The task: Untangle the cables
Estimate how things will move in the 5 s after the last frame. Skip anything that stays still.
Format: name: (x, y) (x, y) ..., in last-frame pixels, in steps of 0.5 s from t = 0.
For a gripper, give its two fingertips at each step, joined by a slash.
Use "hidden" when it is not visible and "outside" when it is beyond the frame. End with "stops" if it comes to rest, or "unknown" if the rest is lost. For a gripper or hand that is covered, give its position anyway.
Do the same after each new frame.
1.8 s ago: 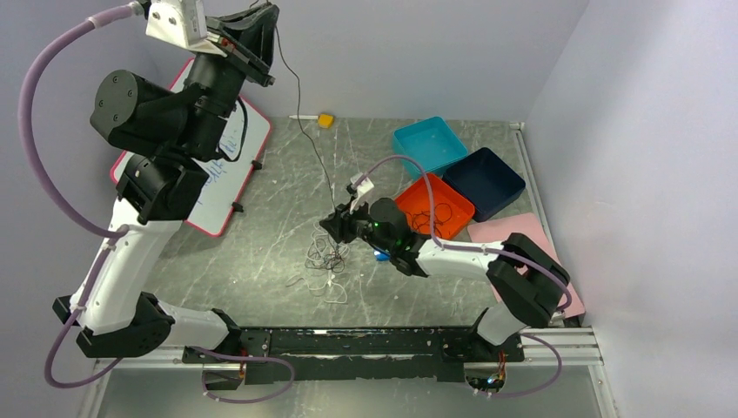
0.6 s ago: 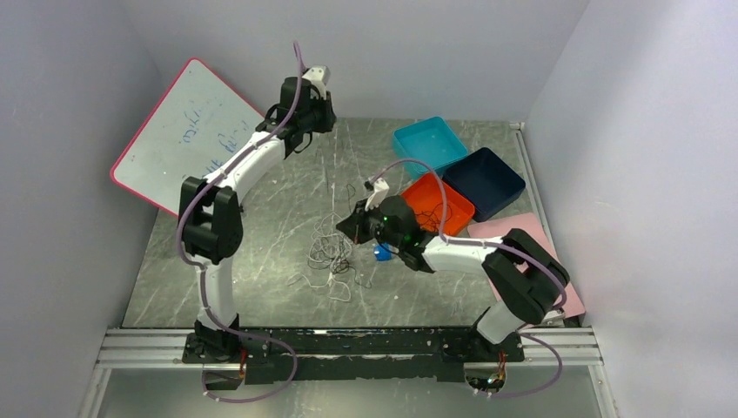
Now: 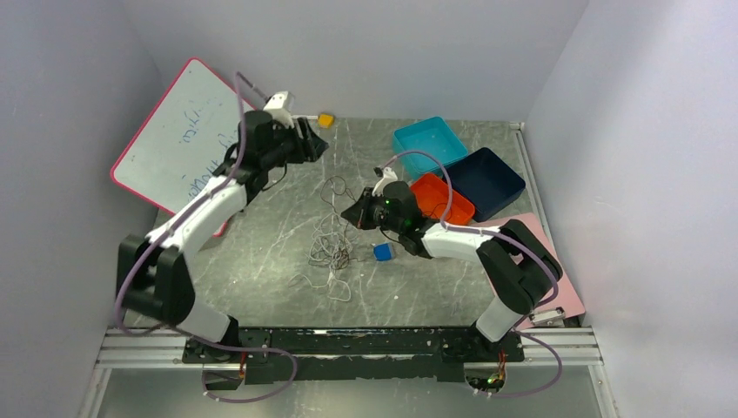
thin black cable: (334, 222) (334, 222) (334, 222) (336, 222) (340, 221) (357, 202) (382, 168) (399, 141) (402, 141) (408, 143) (413, 164)
robot's left gripper: (312, 145)/(328, 145) (326, 212)/(334, 214) (343, 228)/(349, 229) (347, 229)/(353, 231) (351, 240)/(354, 241) (349, 252)/(352, 253) (345, 256)/(349, 258) (344, 258)/(347, 259) (335, 253)/(344, 255) (324, 234)/(339, 237) (317, 238)/(332, 240)
robot's right gripper: (343, 213)/(343, 213) (346, 209)/(346, 209) (346, 210)/(346, 210) (344, 210)/(344, 210) (347, 202)/(347, 202) (364, 164)/(364, 164) (383, 116)/(383, 116) (404, 81)/(404, 81) (409, 79)/(409, 79) (403, 93)/(403, 93) (426, 102)/(426, 102)

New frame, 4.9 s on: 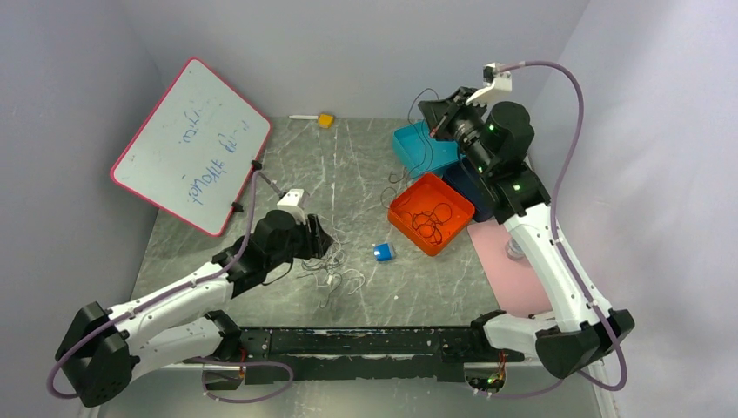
thin black cable: (411, 158) (425, 186) (430, 198) (429, 208) (430, 213) stops
robot's right gripper: (422, 103)/(422, 103) (437, 118)/(437, 118) (434, 164)/(434, 164) (432, 179)/(432, 179) (439, 194)/(439, 194) (434, 202)/(434, 202) (432, 199)/(437, 200) (435, 175)/(453, 177) (436, 200)/(451, 203) (435, 226)/(438, 227) (431, 209)/(433, 210)

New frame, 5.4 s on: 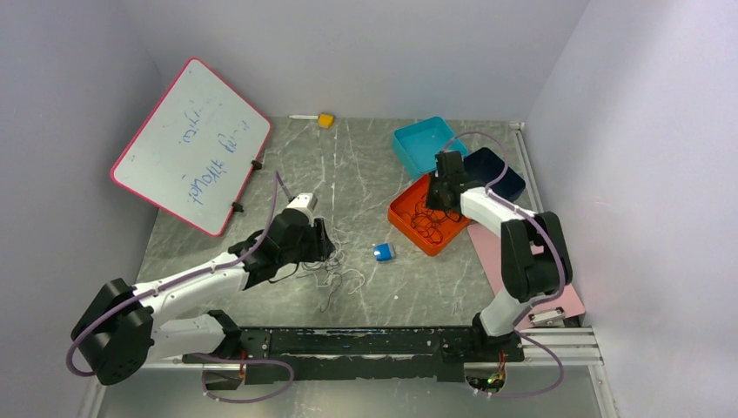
thick white cable: (329, 257) (329, 257) (329, 257) (329, 257) (329, 257) (329, 257) (329, 257) (329, 256) (329, 252) (329, 249) (326, 235)
thin black cable: (325, 263) (325, 263) (325, 263) (325, 263) (325, 263) (325, 263) (325, 263) (325, 259) (325, 251) (326, 248) (329, 255)
robot's left gripper: (320, 246)/(334, 247) (320, 244)/(334, 245) (311, 248)/(326, 248) (306, 251)/(320, 250) (312, 244)/(325, 244) (323, 237)/(332, 239) (325, 240)/(334, 243) (328, 241)/(329, 241) (329, 209)/(329, 209) (325, 193)/(326, 193) (316, 149)/(316, 149)
robot's right gripper: (428, 203)/(432, 204) (442, 180)/(452, 182) (421, 192)/(431, 193) (416, 198)/(426, 199) (393, 200)/(402, 199) (390, 203)/(400, 201) (390, 203)/(400, 201) (390, 204)/(400, 202) (364, 212)/(380, 205) (321, 221)/(334, 208) (304, 224)/(313, 215)

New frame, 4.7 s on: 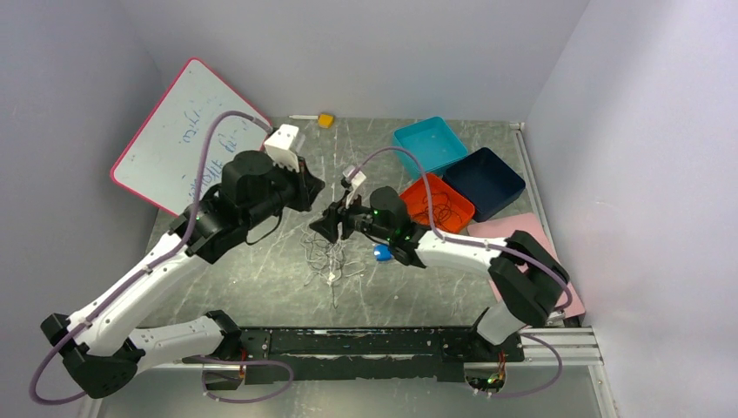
thick white cable: (329, 249) (324, 226) (319, 212) (316, 203) (318, 208) (320, 211) (322, 217) (336, 222) (346, 225) stops
thin black cable: (326, 251) (328, 257) (324, 259) (321, 259) (322, 256) (325, 254) (325, 253) (334, 250) (341, 248) stops
robot's left gripper: (324, 183)/(324, 183) (303, 111)/(304, 112) (282, 68)/(283, 68) (261, 34)/(261, 34) (264, 36)/(265, 36) (266, 41)/(267, 42) (279, 56)/(280, 57) (300, 128)/(317, 129) (306, 164)/(323, 169) (343, 200)/(356, 209) (358, 212)/(369, 217)
robot's right gripper: (310, 224)/(322, 212) (304, 235)/(311, 228) (314, 266)/(322, 259) (321, 269)/(334, 258) (325, 230)/(344, 212) (302, 210)/(319, 192) (311, 201)/(311, 200) (341, 181)/(341, 181) (353, 181)/(353, 181) stops

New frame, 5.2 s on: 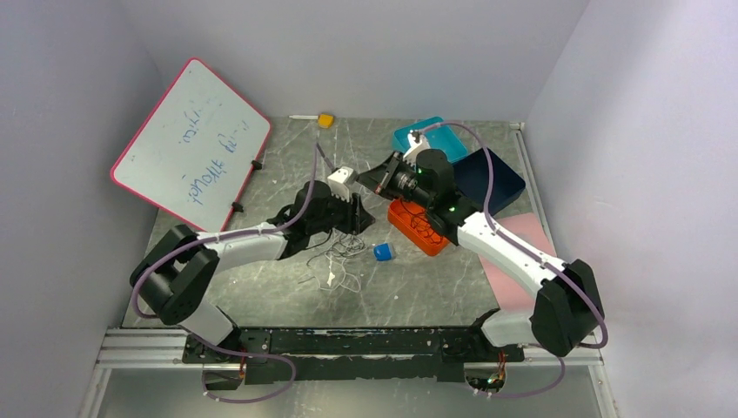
thick white cable: (347, 229) (363, 206) (381, 181) (408, 168) (427, 162) (444, 161) (446, 165) (434, 169) (393, 169) (386, 173) (405, 181)
thin black cable: (344, 247) (347, 238) (353, 228) (368, 217) (368, 216) (364, 219) (364, 223) (365, 227) (370, 234) stops
robot's left gripper: (365, 216)/(375, 221) (353, 246)/(361, 250) (342, 256)/(350, 259) (337, 261)/(337, 261) (330, 257)/(330, 257) (316, 249)/(316, 249) (312, 247)/(312, 247) (298, 243)/(309, 239) (292, 226)/(307, 225) (313, 219)/(328, 221) (351, 219)/(370, 225)
robot's right gripper: (356, 177)/(356, 177) (379, 138)/(379, 138) (424, 93)/(424, 93) (461, 75)/(461, 75) (510, 69)/(510, 69) (562, 73)/(562, 73) (615, 77)/(615, 77) (515, 54)/(515, 54) (410, 77)/(410, 77) (396, 77)/(396, 77) (456, 89)/(456, 89)

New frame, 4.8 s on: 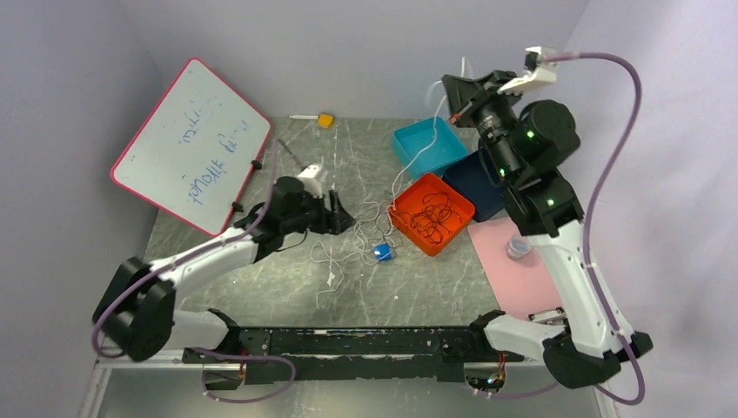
thick white cable: (406, 178) (402, 188) (401, 189) (393, 188) (385, 187) (421, 194) (457, 197) (489, 198) (487, 196) (393, 197) (370, 194)
thin black cable: (370, 234) (370, 234) (370, 237) (344, 242) (317, 248) (314, 251) (314, 253) (312, 255) (314, 252) (326, 241) (337, 240)
robot's left gripper: (336, 218)/(354, 221) (364, 220)/(382, 226) (373, 223)/(373, 223) (329, 245)/(329, 245) (288, 235)/(288, 235) (269, 234)/(270, 234) (272, 238)/(272, 238) (273, 246)/(274, 246) (273, 245)/(273, 244) (257, 226)/(277, 218) (298, 199)/(320, 201)
robot's right gripper: (446, 76)/(446, 76) (444, 120)/(444, 120) (439, 131)/(439, 131) (405, 135)/(405, 135) (420, 134)/(420, 134) (535, 118)/(535, 118) (588, 117)/(588, 117) (692, 140)/(692, 140) (689, 130)/(689, 130) (441, 113)/(441, 113) (419, 87)/(419, 87)

